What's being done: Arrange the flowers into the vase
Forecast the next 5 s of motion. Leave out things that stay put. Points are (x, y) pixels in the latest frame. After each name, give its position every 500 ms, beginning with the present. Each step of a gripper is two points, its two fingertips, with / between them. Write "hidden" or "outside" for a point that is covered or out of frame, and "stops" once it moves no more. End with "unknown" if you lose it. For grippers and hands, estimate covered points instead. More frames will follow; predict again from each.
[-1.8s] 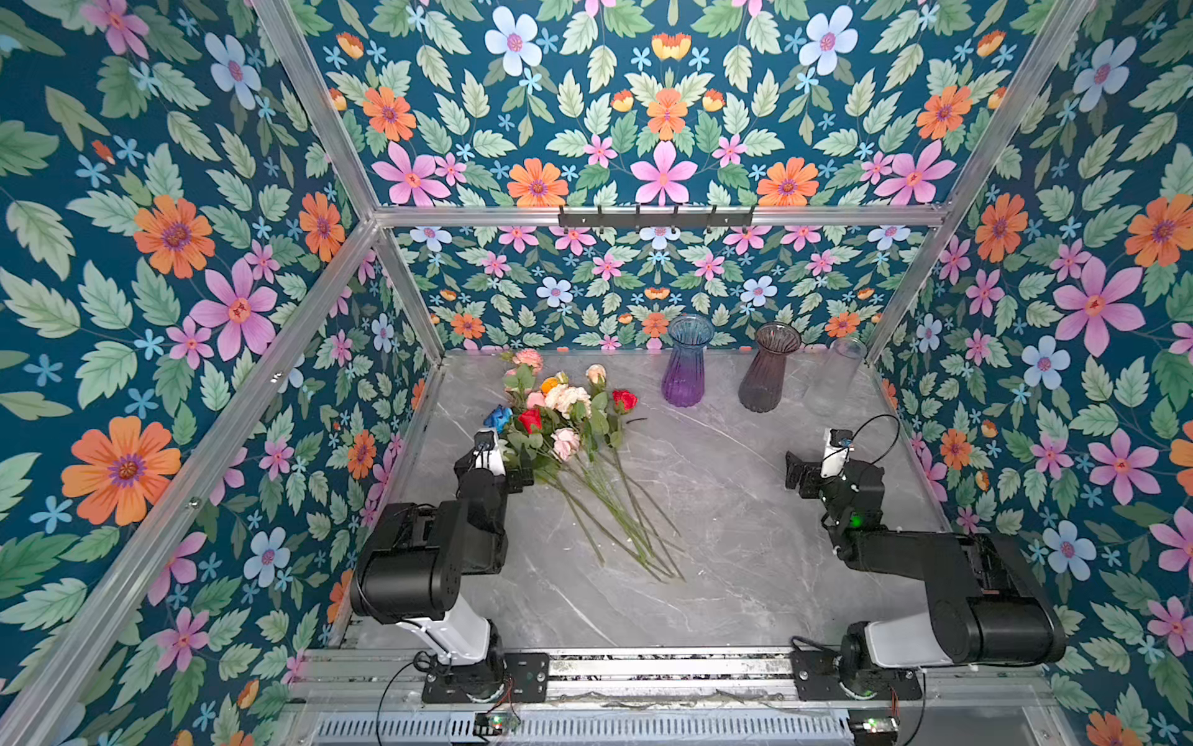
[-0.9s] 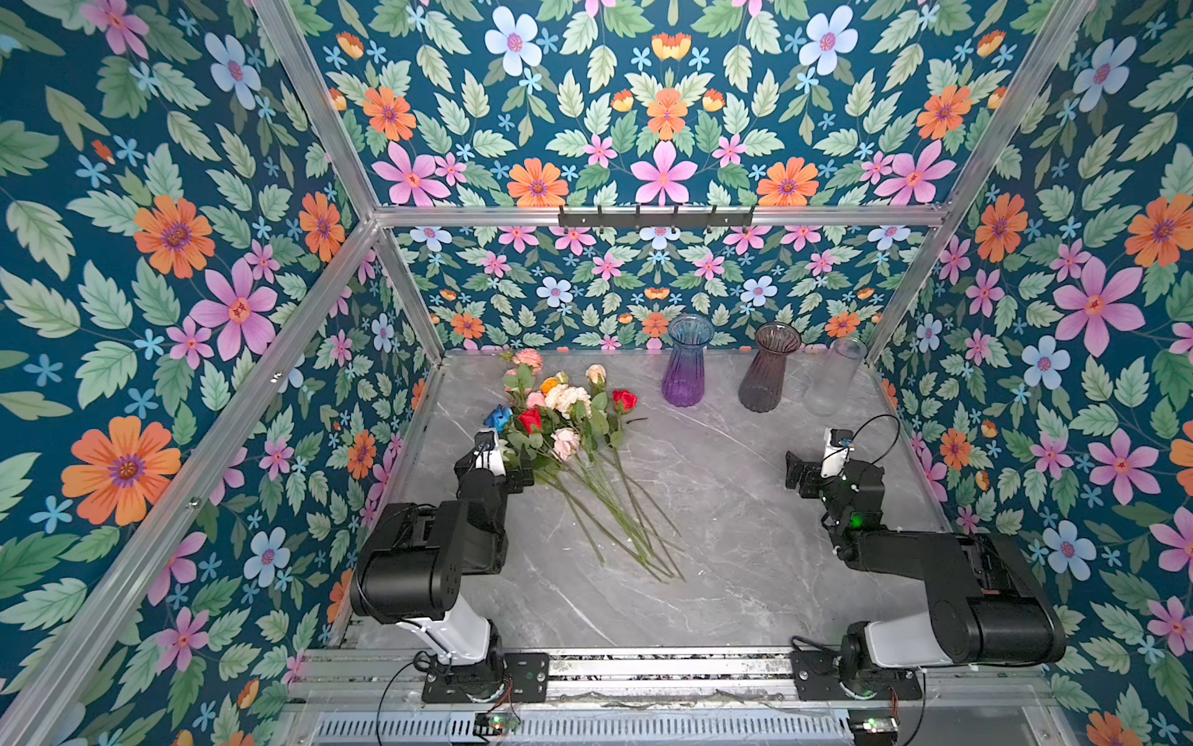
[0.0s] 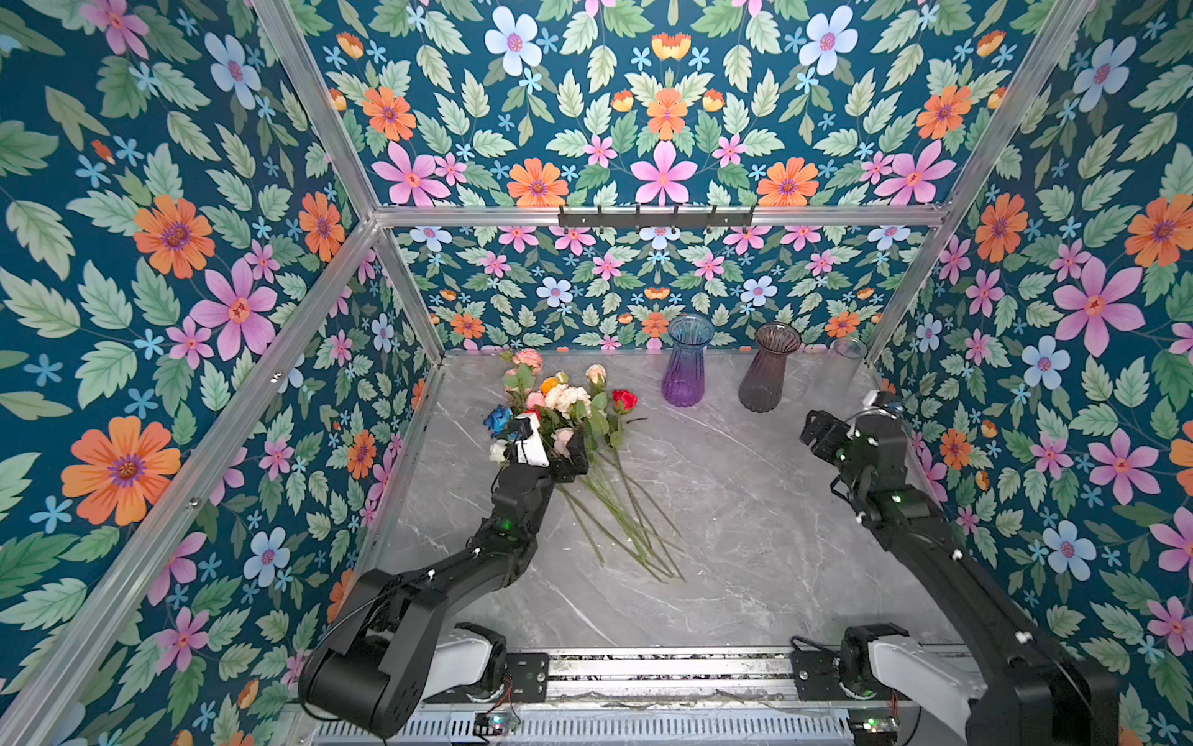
purple and blue glass vase: (686, 360) (686, 360) (686, 360) (686, 360) (678, 362) (703, 405) (699, 450) (688, 465) stops
robot's left gripper: (536, 431)/(578, 427) (545, 447)/(582, 436) (546, 446)/(581, 438) (554, 439)/(588, 433) (553, 437)/(588, 432) (553, 438)/(587, 433) (556, 439)/(590, 435) (556, 438)/(590, 434) (551, 440)/(586, 436) (564, 449)/(601, 443) (579, 487)/(603, 478)
robot's right gripper: (810, 413)/(848, 435) (676, 444)/(711, 444) (702, 331)/(731, 344) (707, 337)/(724, 347) (710, 340)/(712, 342) (731, 377)/(734, 378) (734, 431)/(736, 432) (715, 434)/(717, 435) (724, 402)/(758, 416) (767, 516)/(801, 526) (766, 519)/(796, 526)

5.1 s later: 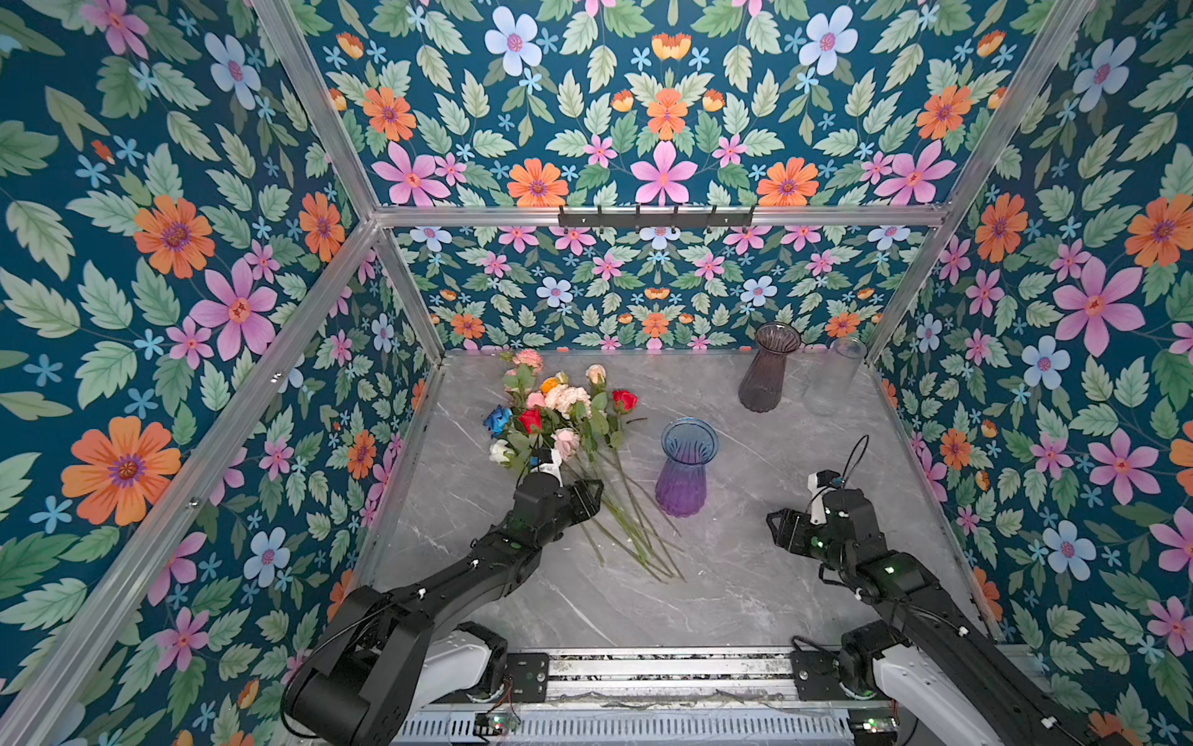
blue rose: (567, 485) (567, 485) (566, 485) (564, 479) (552, 451) (552, 452) (563, 460) (592, 478) (608, 489) stops
red rose: (570, 483) (570, 483) (569, 481) (569, 474) (556, 454) (560, 477) (569, 462) (589, 481) (600, 500) stops
robot's left gripper: (583, 489)/(601, 482) (576, 492)/(585, 484) (576, 479)/(585, 471) (577, 464)/(577, 464) (569, 438)/(569, 438) (561, 444)/(561, 444) (572, 426)/(578, 422) (569, 428)/(578, 422) (576, 462)/(585, 455) (616, 485)/(623, 478) (623, 473)/(623, 473)

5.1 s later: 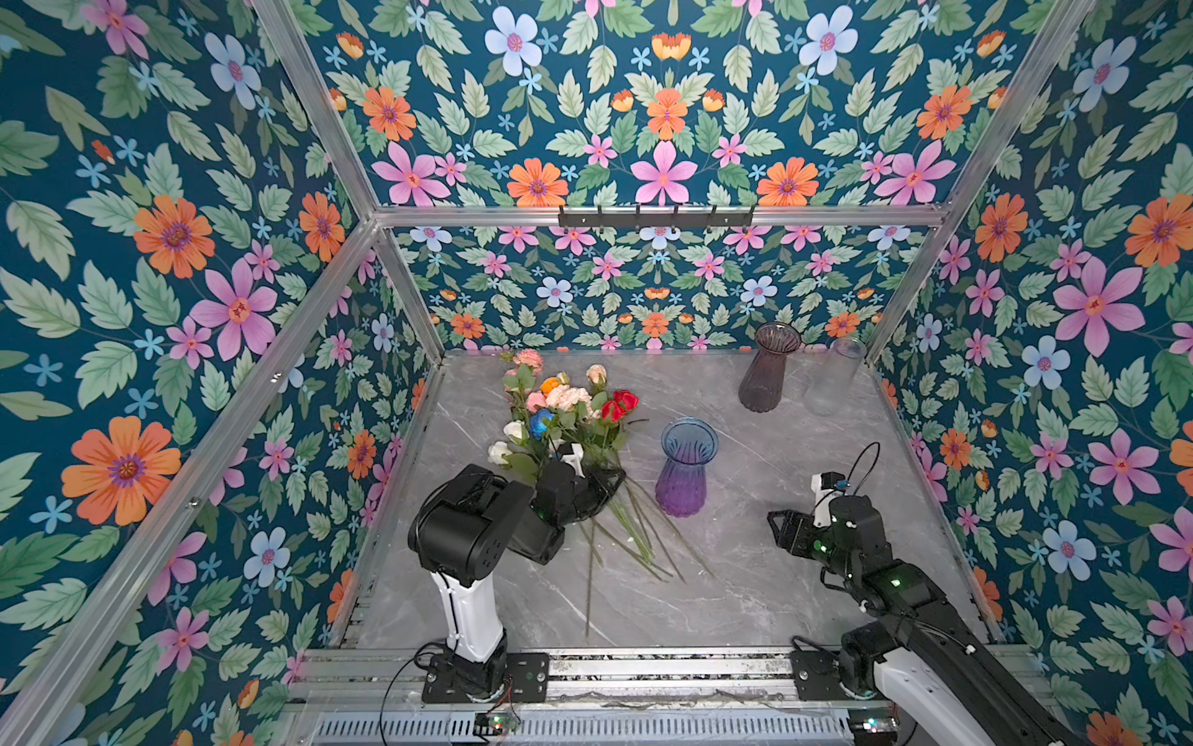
blue rose: (608, 487) (595, 448) (585, 414) (588, 411) (592, 416) (593, 418) (594, 432) (602, 433) (600, 433) (590, 404) (587, 386)
red rose: (600, 498) (596, 457) (587, 440) (597, 439) (600, 438) (603, 441) (603, 446) (614, 433) (620, 424) (613, 421) (605, 434)
robot's left gripper: (623, 470)/(623, 470) (618, 432)/(618, 431) (604, 420)/(604, 420) (609, 429)/(609, 429) (616, 438)/(616, 438) (620, 438)/(621, 438) (619, 439)/(622, 440) (618, 443)/(619, 443) (613, 444)/(613, 445) (605, 422)/(605, 422) (599, 420)/(599, 420)
robot's right gripper: (769, 516)/(796, 522) (769, 516)/(796, 523) (767, 516)/(794, 522) (730, 472)/(749, 462) (652, 434)/(662, 423) (615, 428)/(626, 416) (618, 402)/(620, 401) (635, 388)/(636, 388) (640, 381)/(641, 380) (638, 405)/(639, 404) (599, 366)/(631, 363)

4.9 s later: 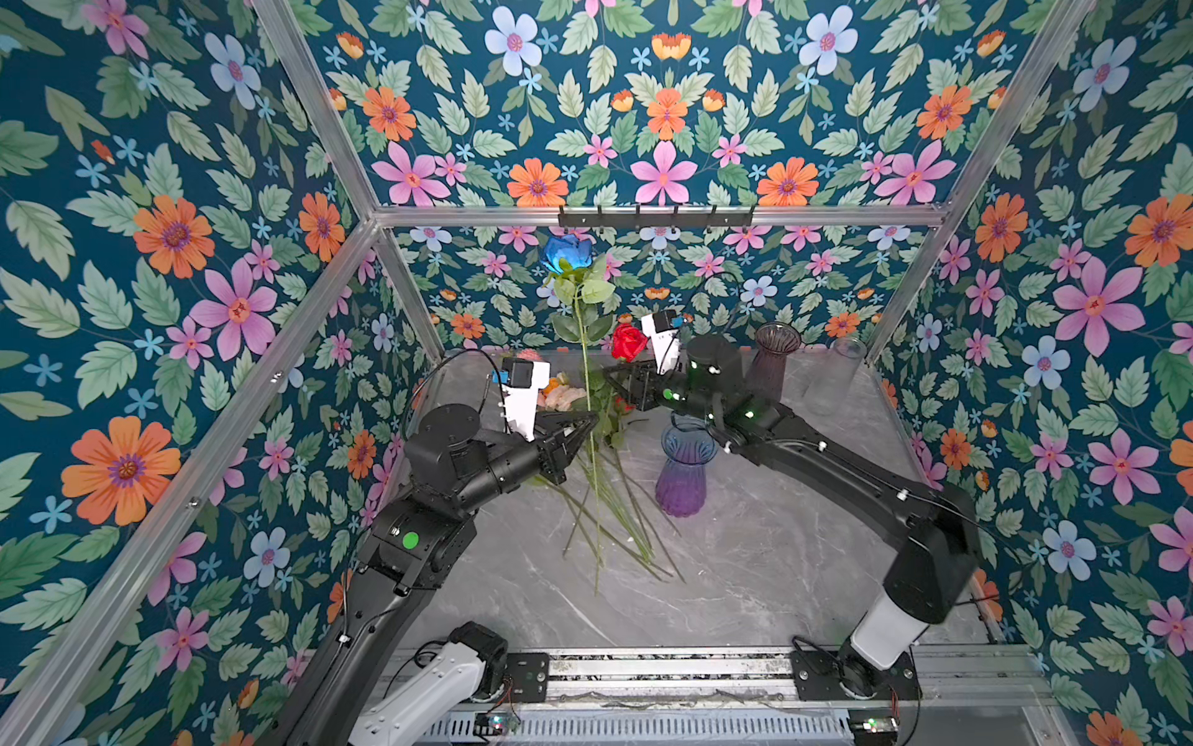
blue rose: (585, 382) (595, 402) (610, 345) (624, 256) (669, 295) (661, 378) (648, 377) stops
red rose: (602, 425) (618, 468) (624, 485) (624, 485) (624, 485) (624, 485) (624, 485) (624, 485) (624, 485) (624, 477) (597, 454)
robot's left gripper: (600, 416)/(600, 416) (604, 427)/(604, 427) (623, 383)/(623, 383) (649, 291)/(649, 291) (683, 340)/(683, 340) (668, 379)/(694, 396) (619, 433)/(660, 457) (597, 476)/(625, 486) (612, 471)/(632, 477) (632, 478)/(640, 480) (607, 450)/(607, 450)
robot's right gripper: (606, 368)/(624, 365) (654, 347)/(690, 350) (738, 452)/(774, 447) (760, 536)/(794, 535) (757, 543)/(788, 540) stops

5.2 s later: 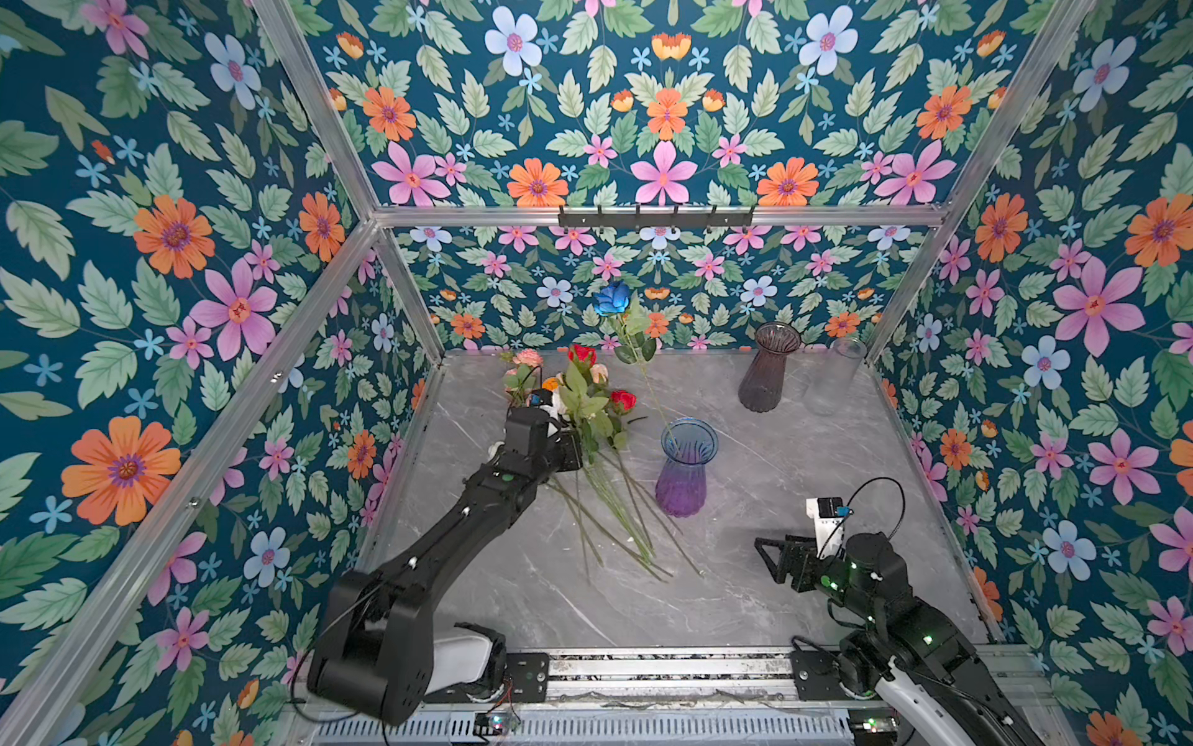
red rose: (583, 444) (569, 363) (667, 304) (732, 331) (703, 371) (677, 379) stops
robot's left gripper: (579, 436)/(580, 436) (547, 377)/(547, 377) (685, 340)/(686, 340) (720, 355)/(721, 355) (690, 386)/(692, 387) (648, 384)/(684, 401) (601, 412)/(638, 423) (546, 462)/(569, 452) (546, 482)/(556, 469) (551, 497)/(557, 486) (550, 493)/(556, 484)

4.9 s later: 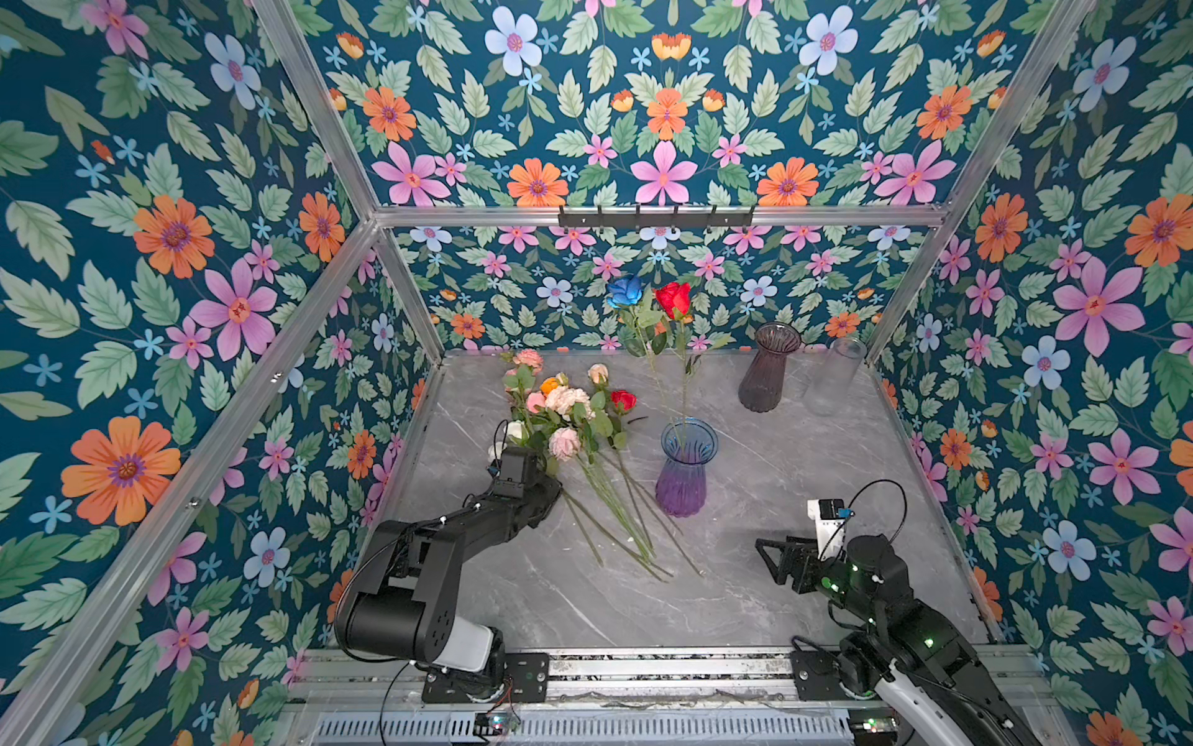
white rose: (576, 496) (576, 496) (576, 496) (576, 496) (574, 492) (554, 449) (530, 367) (549, 336) (607, 351) (649, 370) (654, 390)
robot's left gripper: (551, 494)/(557, 484) (549, 483)/(550, 481) (546, 489)/(557, 471) (554, 486)/(559, 477) (555, 470)/(555, 469) (546, 427)/(546, 427) (541, 362)/(542, 362) (547, 310)/(547, 310) (632, 346)/(633, 347) (654, 377)/(655, 377) (652, 387)/(652, 387)

